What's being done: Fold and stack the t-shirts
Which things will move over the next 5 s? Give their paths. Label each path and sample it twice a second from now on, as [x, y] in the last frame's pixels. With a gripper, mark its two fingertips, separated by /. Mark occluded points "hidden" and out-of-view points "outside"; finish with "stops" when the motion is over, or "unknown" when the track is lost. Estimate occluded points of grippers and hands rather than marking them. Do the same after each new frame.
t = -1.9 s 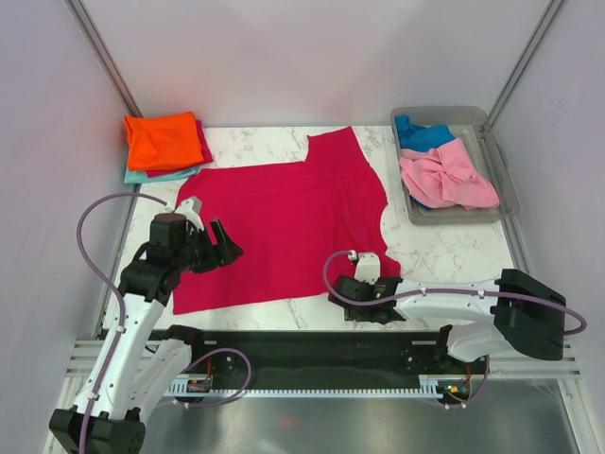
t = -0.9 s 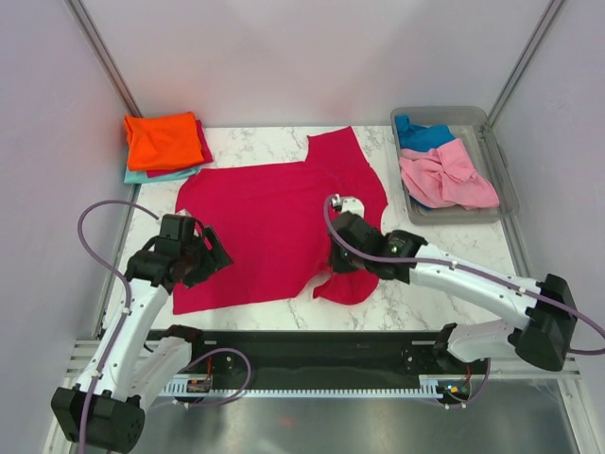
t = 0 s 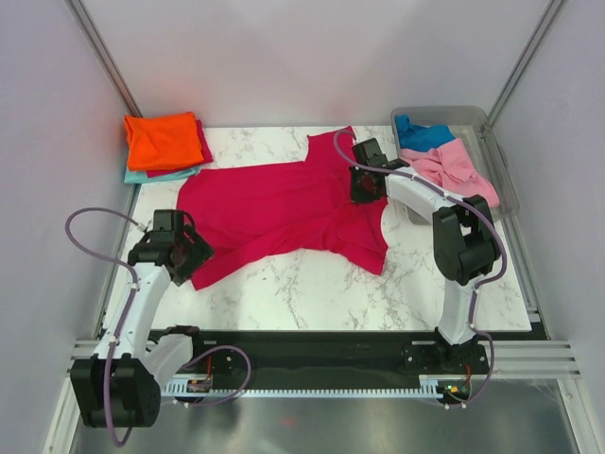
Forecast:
robot's left gripper: [191, 274]/[210, 256] [189, 287]/[200, 268] [189, 276]/[197, 261] [196, 271]/[196, 271] [177, 237]/[177, 237] [165, 244]/[165, 244] [165, 245]/[165, 245] [167, 253]/[167, 253] [174, 247]/[189, 231] [180, 267]/[193, 247] [188, 284]/[198, 260]
robot's right gripper: [356, 202]/[356, 202] [359, 216]/[359, 216] [359, 218]/[359, 218] [363, 226]/[363, 226] [359, 225]/[359, 225] [358, 276]/[358, 276] [346, 229]/[346, 229] [333, 203]/[333, 203] [349, 186]/[365, 180] [374, 233]/[397, 235] [373, 259]/[390, 265]

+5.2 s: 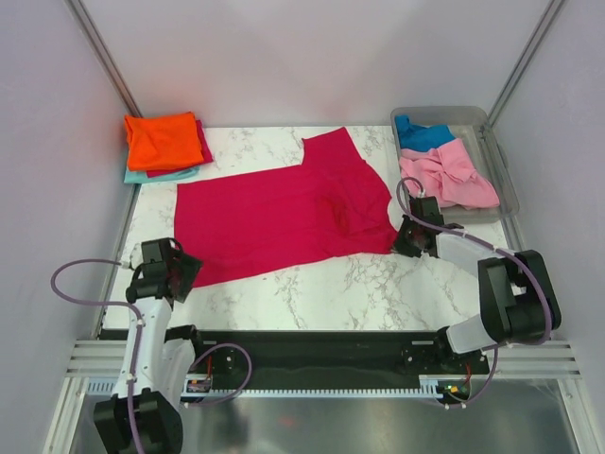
robot's left gripper: [189, 286]/[199, 265] [192, 296]/[198, 284] [169, 270]/[169, 270] [165, 268]/[171, 252] [185, 241]/[198, 229] [195, 241]/[208, 231] [197, 241]/[210, 231] [198, 241]/[210, 231] [200, 241]/[212, 232] [204, 242]/[217, 233] [208, 243]/[221, 234]
robot's right gripper: [391, 249]/[392, 250] [386, 238]/[386, 238] [400, 236]/[400, 236] [398, 251]/[416, 259] [357, 221]/[373, 222] [333, 236]/[346, 234] [343, 238]/[350, 237] [352, 220]/[352, 220] [366, 193]/[388, 186] [337, 131]/[362, 130] [342, 133]/[364, 136]

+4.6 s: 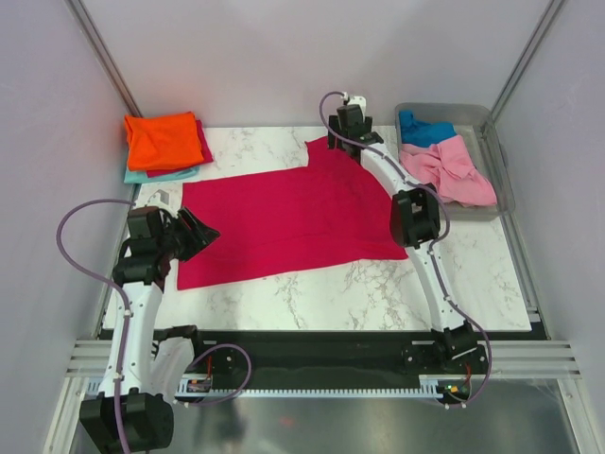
robot's left gripper: [205, 242]/[218, 233] [209, 244]/[221, 235] [210, 244]/[222, 235] [208, 245]/[220, 236] [175, 210]/[185, 201] [175, 182]/[184, 175] [181, 185]/[192, 177] [184, 186]/[194, 180] [188, 184]/[191, 183] [190, 183]/[190, 183] [183, 184]/[183, 184]
robot's right gripper: [336, 141]/[360, 141] [345, 131]/[366, 135] [342, 136]/[353, 139] [348, 141]/[348, 141] [347, 148]/[347, 148] [343, 151]/[343, 151] [340, 151]/[340, 151] [340, 150]/[340, 150] [339, 150]/[339, 150] [340, 150]/[340, 150] [343, 136]/[343, 136]

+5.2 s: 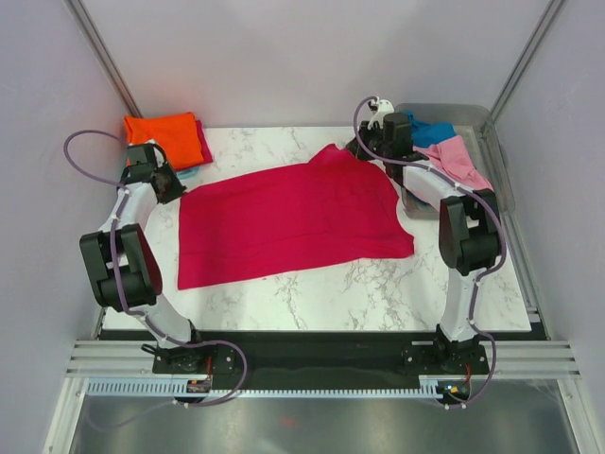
crimson t-shirt: [294, 219] [294, 231] [295, 236] [297, 238] [298, 238] [297, 238] [279, 235] [293, 240] stops
robot's left gripper: [183, 192]/[183, 192] [181, 209]/[181, 209] [181, 221]/[181, 221] [176, 231]/[180, 228] [163, 230]/[174, 223] [215, 229]/[228, 225] [228, 243]/[243, 239] [268, 281]/[284, 275] [295, 279]/[311, 272] [273, 243]/[294, 239] [245, 310]/[267, 305]
robot's right gripper: [349, 147]/[349, 147] [364, 173]/[364, 173] [379, 192]/[379, 192] [390, 215]/[390, 215] [388, 234]/[411, 238] [360, 244]/[384, 250] [340, 217]/[364, 223] [322, 172]/[344, 175] [310, 161]/[332, 163] [322, 163]/[349, 164] [328, 297]/[355, 295]

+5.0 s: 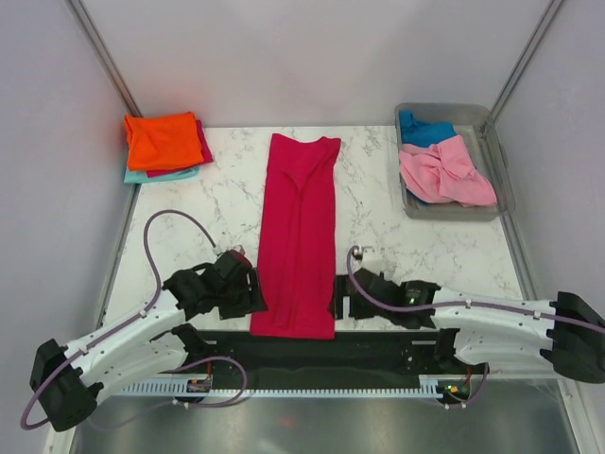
crimson t-shirt: [297, 237] [297, 237] [298, 237] [298, 237] [300, 233] [301, 210] [301, 205] [301, 202] stops
robot's left gripper: [244, 312]/[266, 307] [243, 325]/[259, 320] [245, 327]/[258, 322] [255, 322]/[255, 322] [268, 315]/[268, 315] [271, 260]/[271, 260] [271, 226]/[271, 226] [269, 216]/[269, 216] [263, 204]/[269, 202] [249, 189]/[267, 183] [249, 255]/[264, 248]
robot's right gripper: [329, 307]/[356, 304] [320, 332]/[343, 330] [323, 332]/[334, 331] [333, 330]/[334, 330] [333, 323]/[333, 323] [328, 252]/[328, 252] [334, 224]/[334, 224] [335, 210]/[335, 210] [330, 197]/[343, 199] [337, 191]/[356, 193] [334, 263]/[352, 266]

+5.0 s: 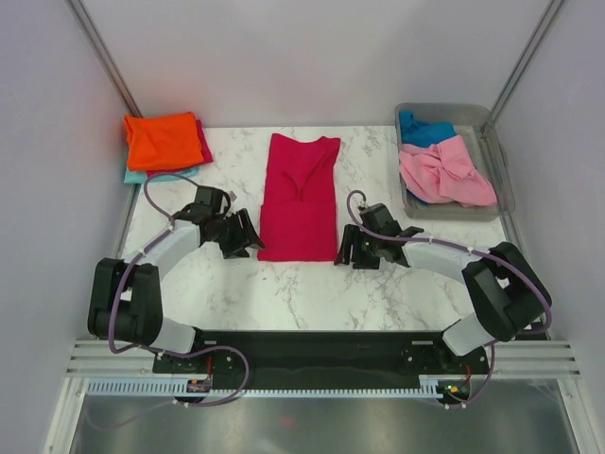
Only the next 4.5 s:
crimson t-shirt: [300, 201] [300, 201] [300, 202] [303, 209] [306, 217] [303, 244] [303, 237] [305, 231] [306, 221] [303, 211]
robot's left gripper: [249, 254]/[264, 247] [254, 263]/[265, 257] [258, 261]/[266, 256] [262, 259]/[262, 259] [267, 267]/[267, 267] [266, 299]/[266, 299] [266, 253]/[266, 253] [264, 216]/[264, 216] [262, 177]/[269, 172] [242, 200]/[261, 188]
robot's right gripper: [336, 263]/[353, 266] [327, 258]/[343, 261] [324, 255]/[336, 257] [331, 257]/[331, 257] [343, 270]/[343, 270] [343, 308]/[343, 308] [342, 246]/[342, 246] [349, 215]/[349, 215] [332, 169]/[347, 170] [346, 193]/[368, 194]

